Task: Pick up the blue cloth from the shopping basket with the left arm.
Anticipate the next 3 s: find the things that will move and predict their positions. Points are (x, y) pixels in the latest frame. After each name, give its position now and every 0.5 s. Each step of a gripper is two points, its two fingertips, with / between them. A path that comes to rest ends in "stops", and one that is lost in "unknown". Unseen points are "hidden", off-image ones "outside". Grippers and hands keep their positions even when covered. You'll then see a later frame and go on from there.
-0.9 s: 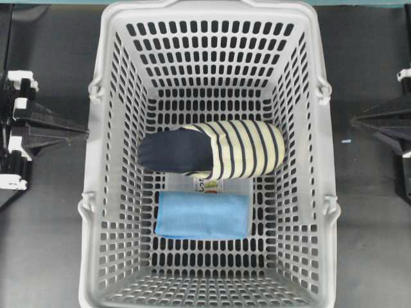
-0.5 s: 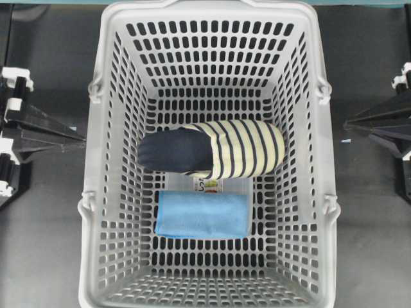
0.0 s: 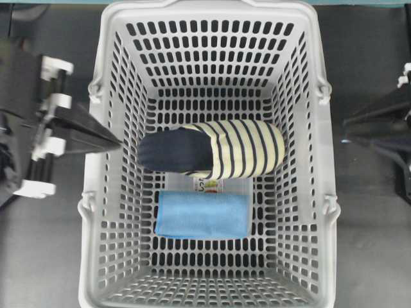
robot's left gripper: (135, 139)/(135, 145) (187, 152)/(184, 179) (225, 170)/(223, 222) (227, 190)/(224, 237) (220, 198)/(217, 242) (218, 215)/(216, 225) (234, 207)/(233, 219)
robot's right gripper: (360, 154)/(357, 122) (365, 164)/(360, 108) (369, 161)/(364, 104) (374, 161)/(369, 104) (377, 159)/(371, 102) (381, 158)/(375, 101) (384, 158)/(378, 101)

